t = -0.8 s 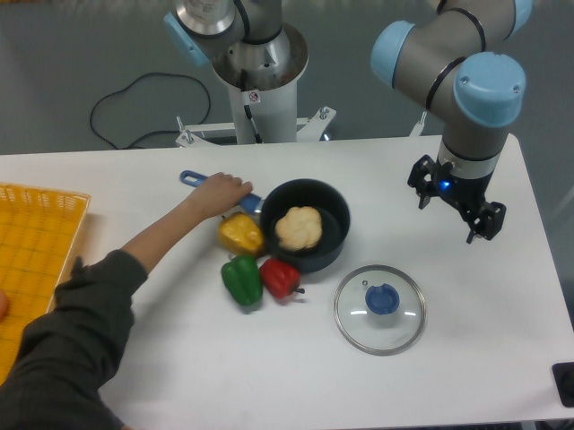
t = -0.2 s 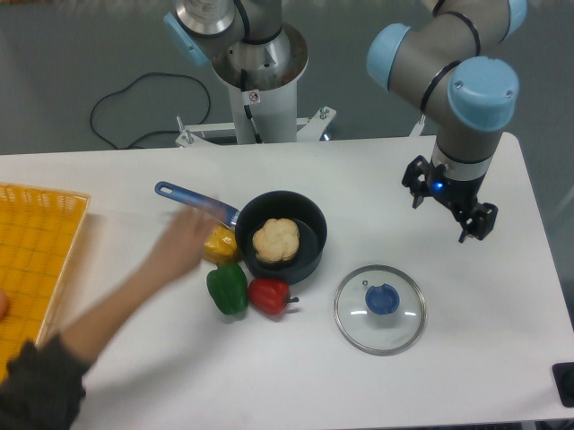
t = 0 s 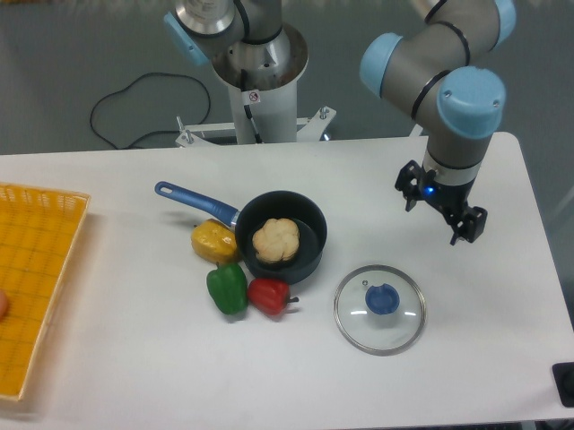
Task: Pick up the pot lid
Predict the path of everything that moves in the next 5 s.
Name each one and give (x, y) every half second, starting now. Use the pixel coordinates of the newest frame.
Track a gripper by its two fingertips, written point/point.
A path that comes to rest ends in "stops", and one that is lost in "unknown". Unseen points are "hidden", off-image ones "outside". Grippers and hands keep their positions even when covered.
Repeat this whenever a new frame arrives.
glass pot lid with blue knob: (380, 309) (380, 309) (380, 309) (380, 309) (380, 309) (380, 309) (380, 309) (380, 309) (380, 308) (383, 306) (389, 297)
gripper: (451, 238)/(410, 207) (441, 243)/(401, 214) (424, 257)/(379, 238) (415, 269)/(368, 262) (412, 293)/(364, 295) (409, 295)/(362, 298) (406, 299)/(359, 302) (400, 300)/(363, 303) (396, 301)/(367, 304) (397, 299)/(370, 302) (405, 291)/(377, 294)

